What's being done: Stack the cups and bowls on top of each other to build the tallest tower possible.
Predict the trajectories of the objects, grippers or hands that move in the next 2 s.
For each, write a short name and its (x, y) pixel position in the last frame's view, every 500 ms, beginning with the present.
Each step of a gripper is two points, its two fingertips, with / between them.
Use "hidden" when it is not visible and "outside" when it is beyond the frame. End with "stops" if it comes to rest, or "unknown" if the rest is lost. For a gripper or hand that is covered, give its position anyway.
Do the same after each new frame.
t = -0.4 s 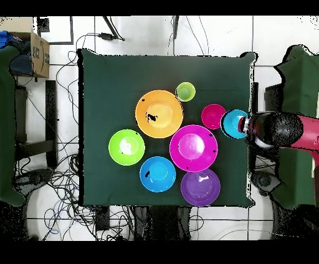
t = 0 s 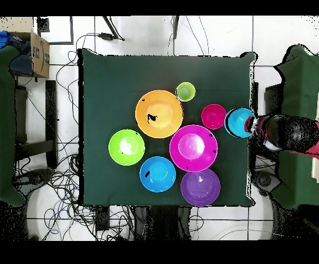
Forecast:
small light blue bowl: (241, 123) (250, 118) (255, 111) (259, 105) (263, 100)
gripper: (252, 124)/(252, 124) (263, 121)/(263, 121) (269, 114)/(269, 114) (277, 108)/(277, 108) (286, 105)/(286, 105)

